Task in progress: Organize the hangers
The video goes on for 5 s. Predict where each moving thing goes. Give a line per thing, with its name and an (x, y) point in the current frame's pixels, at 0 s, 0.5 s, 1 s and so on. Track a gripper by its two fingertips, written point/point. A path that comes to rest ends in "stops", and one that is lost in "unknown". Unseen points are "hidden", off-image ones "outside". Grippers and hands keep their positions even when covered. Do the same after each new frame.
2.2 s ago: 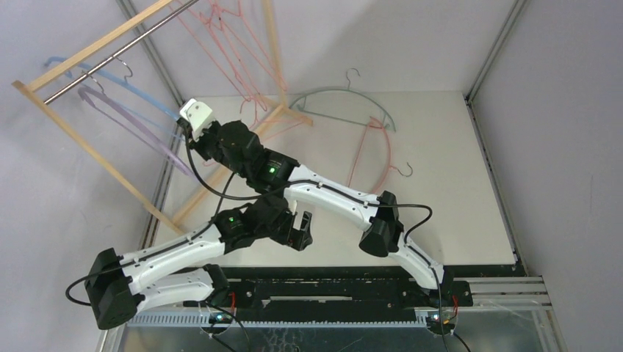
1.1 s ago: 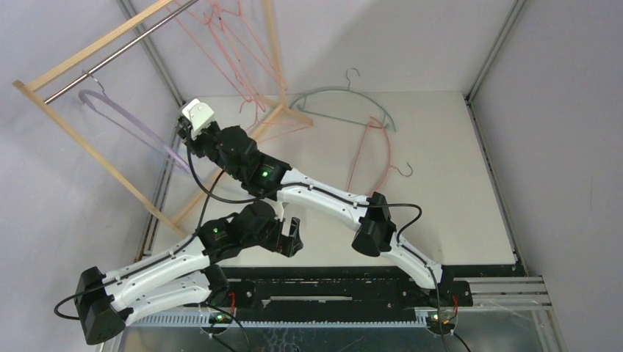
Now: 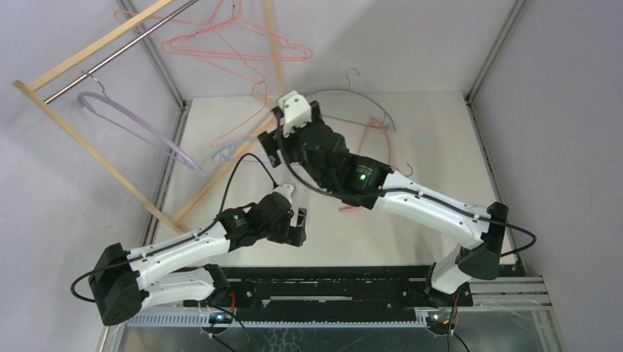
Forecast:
pink plastic hanger: (372, 167) (372, 167) (372, 167) (372, 167) (372, 167) (372, 167) (372, 167) (371, 167) (363, 167) (353, 164) (350, 153)
robot's left gripper: (279, 231)/(304, 236) (289, 203)/(314, 210) (279, 183)/(305, 184) (288, 172)/(313, 174) (285, 177)/(310, 179) (284, 178)/(309, 180) (284, 178)/(309, 180) (285, 179)/(310, 181) (297, 181)/(321, 189) (326, 177)/(348, 193) (327, 183)/(348, 202)
robot's right gripper: (268, 136)/(298, 118) (343, 119)/(368, 120) (364, 135)/(386, 136) (382, 147)/(402, 151) (391, 149)/(402, 151) (391, 155)/(400, 157) (387, 153)/(397, 156) (385, 150)/(394, 152) (384, 157)/(384, 157) (371, 155)/(371, 155) (367, 133)/(367, 133)

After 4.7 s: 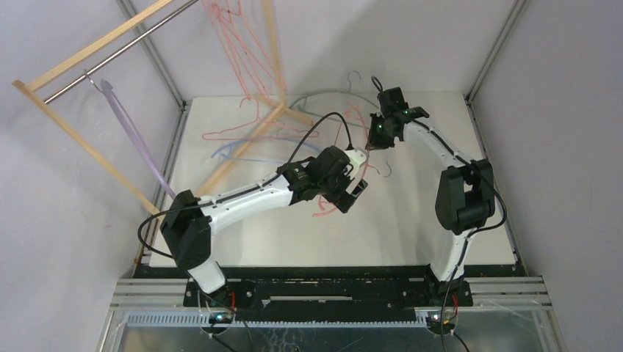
pink plastic hanger: (349, 162) (350, 148) (352, 139) (349, 137) (312, 164) (314, 158) (273, 131) (291, 137) (308, 136) (292, 115) (246, 105)
robot's left gripper: (331, 183)/(352, 201) (326, 186)/(346, 205) (320, 190)/(334, 203) (334, 201)/(335, 202) (313, 208)/(315, 209) (316, 201)/(317, 202) (295, 169)/(297, 170) (308, 176)/(310, 177) (317, 184)/(319, 185) (325, 161)/(326, 162) (277, 156)/(279, 156)
robot's right gripper: (369, 148)/(369, 148) (367, 133)/(367, 133) (370, 136)/(370, 136) (370, 133)/(370, 133) (392, 122)/(399, 125) (391, 129)/(397, 133) (388, 131)/(392, 134) (387, 134)/(392, 136) (386, 135)/(390, 137) (385, 137)/(389, 139) (381, 139)/(385, 141)

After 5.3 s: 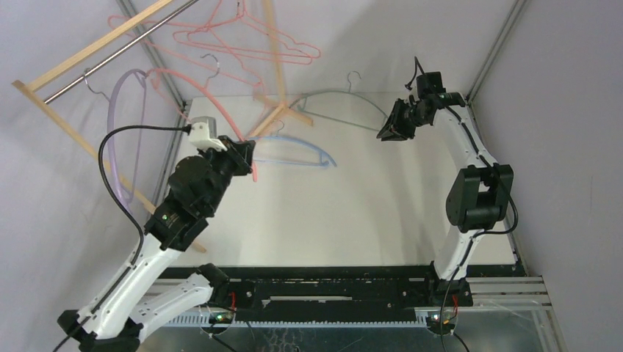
pink plastic hanger: (204, 109) (223, 82) (225, 70) (196, 72) (191, 77) (190, 76) (192, 83) (199, 84) (198, 81) (196, 77) (195, 73)
robot's left gripper: (250, 140)/(252, 140) (264, 109)/(265, 109) (261, 103)/(262, 103) (237, 96)/(238, 96) (229, 96)/(230, 96) (218, 112)/(234, 106) (209, 128)/(230, 122) (225, 160)/(244, 155) (248, 181)/(269, 178) (254, 185)/(275, 180) (259, 179)/(280, 174)
robot's right gripper: (378, 137)/(381, 139) (377, 136)/(380, 138) (376, 138)/(380, 140) (376, 139)/(379, 141) (376, 140)/(379, 141) (374, 140)/(379, 142) (359, 146)/(365, 148) (331, 149)/(338, 149) (347, 130)/(367, 127) (379, 108)/(402, 106) (373, 118)/(395, 116)

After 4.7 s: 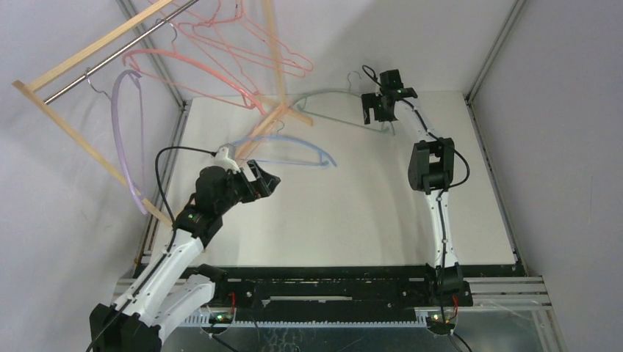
green plastic hanger: (345, 106) (345, 106) (345, 105) (346, 108) (353, 123) (356, 142) (355, 155) (353, 168) (353, 179) stops
purple plastic hanger: (128, 137) (126, 138) (128, 138) (131, 137) (133, 135) (135, 130) stops
robot's left gripper: (257, 184)/(278, 179) (263, 177)/(284, 171) (267, 169)/(287, 164) (269, 170)/(288, 166) (285, 164)/(303, 169) (321, 151)/(333, 165) (335, 148)/(345, 161) (334, 149)/(343, 164) (321, 167)/(330, 182) (316, 179)/(322, 189) (314, 187)/(314, 187)
robot's right gripper: (369, 122)/(391, 120) (377, 115)/(399, 114) (378, 120)/(396, 120) (382, 126)/(382, 126) (389, 139)/(389, 139) (390, 163)/(390, 163) (399, 174)/(399, 174) (388, 189)/(388, 189) (393, 188)/(393, 188) (402, 177)/(402, 177) (408, 163)/(409, 163)

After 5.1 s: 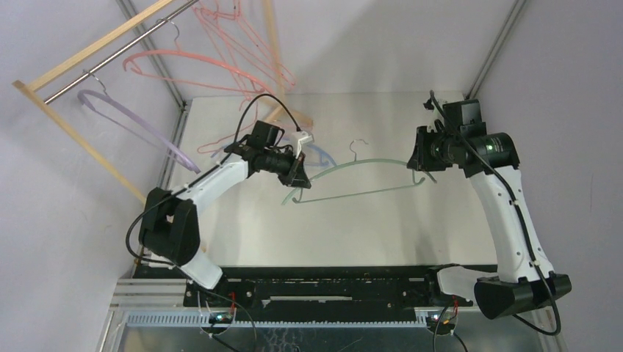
pink plastic hanger: (197, 71) (196, 76) (198, 82) (200, 83) (196, 83) (191, 83) (189, 83) (186, 84) (187, 85) stops
green plastic hanger: (358, 178) (355, 180) (355, 182) (338, 184) (331, 173) (325, 162) (318, 157) (315, 154) (312, 139) (311, 118) (319, 110)
robot's left gripper: (311, 186)/(311, 186) (303, 180)/(303, 180) (301, 180)/(301, 180) (289, 186)/(289, 186) (288, 176)/(288, 176) (288, 170)/(288, 170) (290, 167)/(290, 167) (287, 166)/(298, 171) (287, 163)/(312, 175) (295, 175)/(319, 186) (293, 167)/(316, 177)
robot's right gripper: (411, 164)/(417, 164) (409, 173)/(411, 173) (397, 160)/(411, 161) (399, 122)/(416, 125) (344, 140)/(358, 141) (318, 146)/(330, 150) (299, 147)/(307, 153) (296, 141)/(296, 141) (302, 136)/(302, 136) (294, 109)/(294, 109) (304, 107)/(304, 107)

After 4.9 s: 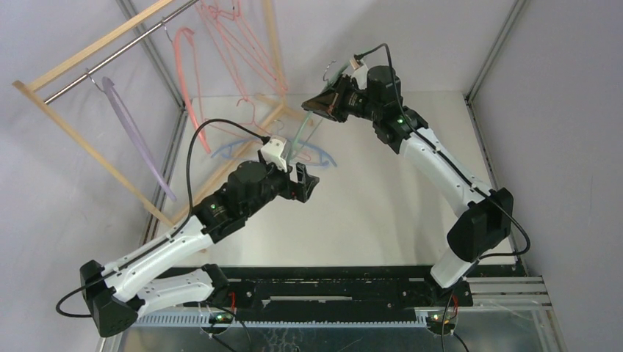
green plastic hanger: (316, 110) (339, 114) (338, 115) (332, 123) (325, 131) (310, 122) (281, 107) (224, 100) (203, 97) (205, 86) (208, 71)
robot's left gripper: (293, 167)/(317, 177) (286, 163)/(309, 174) (294, 164)/(317, 175) (306, 169)/(327, 180) (315, 177)/(316, 177) (287, 180)/(288, 180) (279, 175)/(280, 175) (242, 167)/(243, 166) (228, 168)/(230, 168) (235, 153)/(236, 153) (232, 131)/(233, 131)
robot's right gripper: (303, 107)/(303, 107) (319, 118)/(319, 118) (319, 123)/(319, 123) (307, 122)/(307, 122) (308, 128)/(308, 128) (364, 134)/(381, 143) (377, 131)/(393, 141) (374, 132)/(390, 142) stops

